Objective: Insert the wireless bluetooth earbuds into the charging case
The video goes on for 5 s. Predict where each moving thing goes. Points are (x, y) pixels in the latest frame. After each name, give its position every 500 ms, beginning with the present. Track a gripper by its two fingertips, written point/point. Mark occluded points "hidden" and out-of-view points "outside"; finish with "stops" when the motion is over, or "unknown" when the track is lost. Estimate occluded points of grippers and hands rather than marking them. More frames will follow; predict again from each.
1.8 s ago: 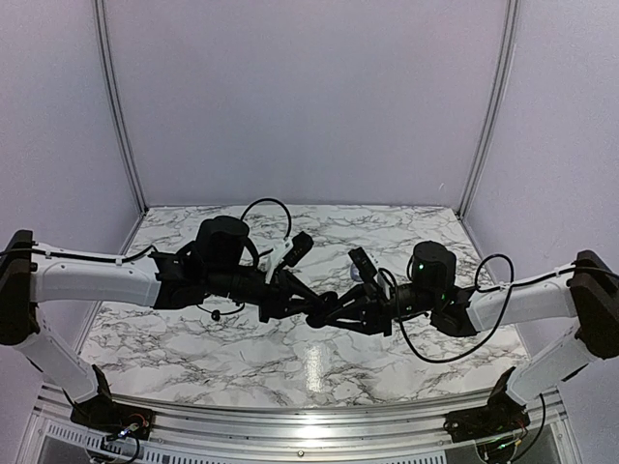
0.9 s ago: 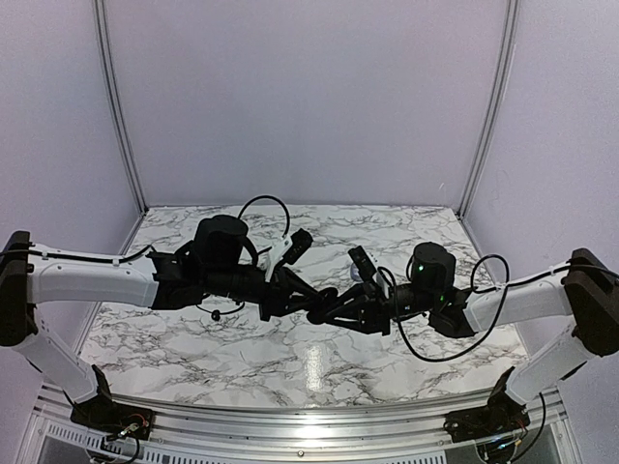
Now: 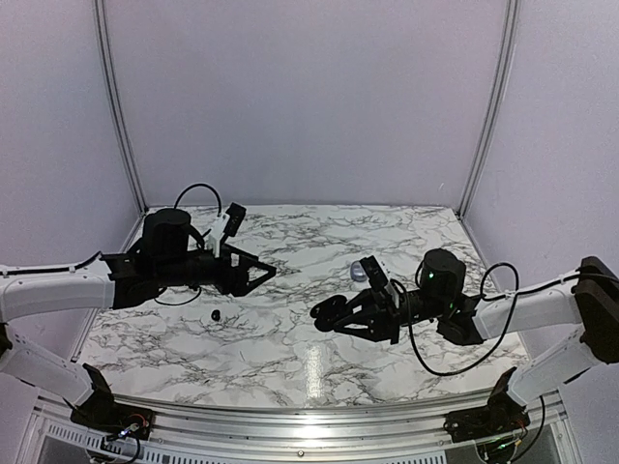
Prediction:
black charging case: (329, 313) (336, 313) (344, 310) (348, 309) (347, 310) (346, 310) (349, 324) (349, 329) (342, 328) stops
black earbud: (216, 315) (216, 315) (216, 315) (216, 315) (217, 315) (221, 308) (242, 296) (277, 306) (315, 320) (334, 327) hidden
robot's left gripper: (257, 260)/(275, 272) (208, 285)/(228, 288) (198, 312)/(208, 310) (205, 314)/(213, 312) (213, 310)/(218, 309) (218, 305)/(219, 305) (244, 286)/(245, 287) (276, 303)/(276, 304) (319, 319)/(319, 320) (335, 325)/(335, 326) (334, 323)/(334, 325)
robot's right gripper: (335, 326)/(332, 318) (337, 324)/(335, 315) (349, 324)/(348, 313) (351, 324)/(350, 313) (351, 325)/(350, 314) (350, 324)/(349, 314) (352, 338)/(351, 326) (350, 345)/(349, 332) (343, 343)/(342, 331) stops

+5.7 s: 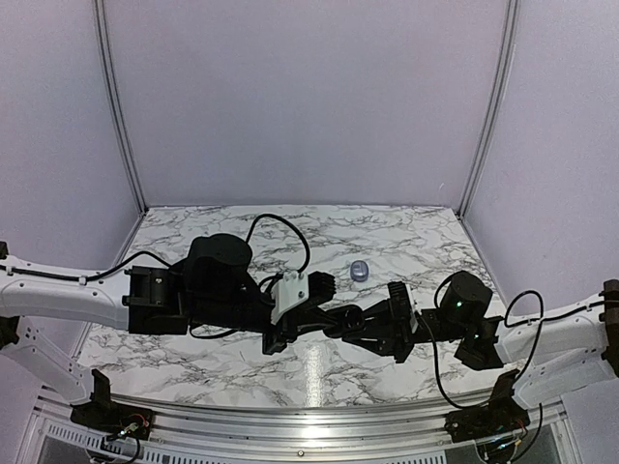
robot's left gripper: (334, 324)/(334, 325) (336, 328)/(336, 330) (333, 326)/(333, 332) (328, 323)/(328, 334) (326, 320)/(327, 328) (327, 324)/(328, 332) (331, 327)/(331, 329) (332, 335)/(332, 336) (330, 324)/(331, 335) (272, 272)/(278, 285) (247, 267)/(257, 271)

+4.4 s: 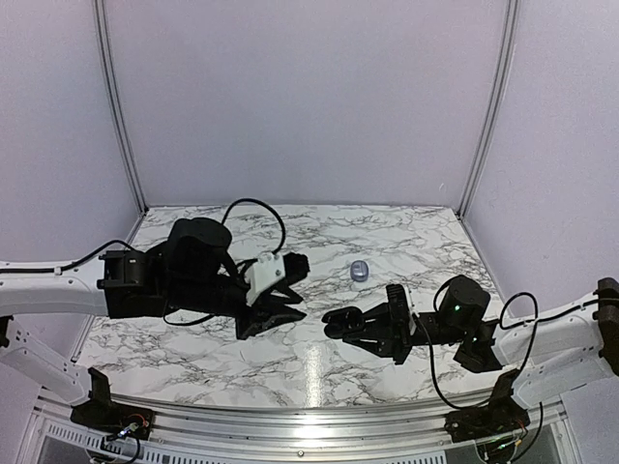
black earbud: hidden (242, 283) (242, 283) (242, 283) (241, 284) (240, 286) (234, 293) (230, 298) stops
robot's left gripper: (300, 300)/(303, 315) (245, 264)/(255, 268) (246, 274)/(255, 277) (238, 262)/(254, 266) (246, 275)/(261, 277) (241, 280)/(256, 282) (228, 283)/(244, 284) (218, 276)/(230, 286) (224, 288)/(229, 302) (231, 279)/(236, 292) (231, 288)/(240, 297)

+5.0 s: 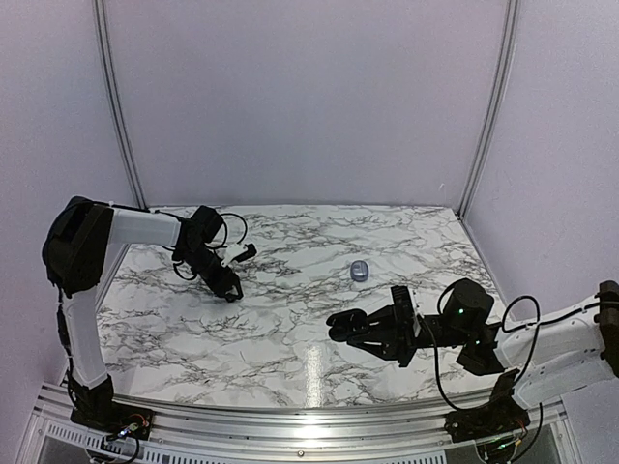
robot's left gripper: (231, 288)/(240, 297) (224, 297)/(234, 303) (221, 288)/(233, 294) (231, 282)/(243, 288) (233, 296)/(245, 301) (230, 300)/(243, 304) (228, 278)/(240, 284) (231, 298)/(240, 304) stops

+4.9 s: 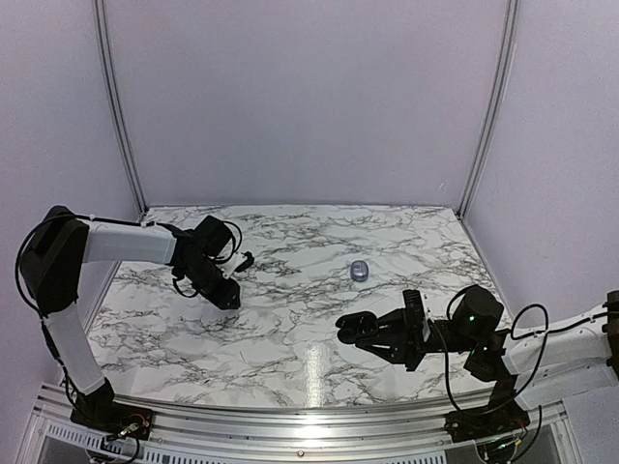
black charging case: (356, 328) (356, 329) (355, 329) (355, 329) (353, 329) (344, 330) (334, 330) (329, 329) stops
black earbud: (233, 304) (233, 304) (233, 303) (231, 301) (233, 298) (260, 289) (289, 282) (327, 320) hidden hidden hidden
robot's left gripper: (229, 301)/(237, 306) (232, 297)/(240, 302) (233, 299)/(241, 305) (229, 297)/(237, 303) (228, 297)/(229, 298) (234, 276)/(235, 277) (286, 277)/(286, 278) (330, 316)/(330, 317) (336, 317)/(336, 319) (338, 320)/(338, 322) (342, 324)/(342, 327)
robot's right gripper: (357, 340)/(356, 329) (357, 341)/(356, 329) (356, 342)/(355, 331) (356, 342)/(355, 330) (356, 342)/(355, 330) (351, 343)/(350, 332) (339, 344)/(337, 333) (332, 343)/(331, 332) stops

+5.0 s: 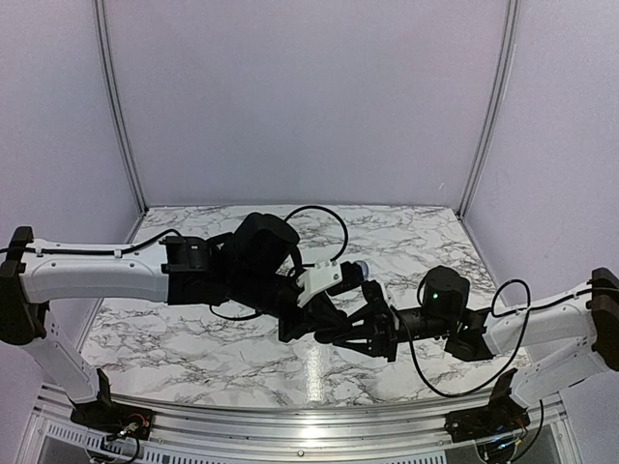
black charging case: (331, 327) (332, 323) (332, 322) (334, 321) (336, 325) (336, 317) (356, 283) (359, 291) stops
robot's left gripper: (341, 323)/(342, 327) (343, 297)/(346, 316) (319, 290)/(325, 323) (324, 315)/(326, 347) (329, 321)/(329, 352) (316, 301)/(323, 338) (292, 264)/(314, 303) (260, 234)/(297, 264) (250, 238)/(287, 264) (232, 230)/(270, 243) (187, 209)/(221, 204)
robot's right gripper: (333, 341)/(332, 330) (334, 336)/(333, 325) (335, 335)/(334, 324) (336, 335)/(334, 324) (338, 333)/(336, 323) (336, 326)/(336, 318) (354, 290)/(358, 287) (357, 295)/(361, 295) (352, 291)/(367, 292) (376, 268)/(400, 270) (405, 227)/(433, 227)

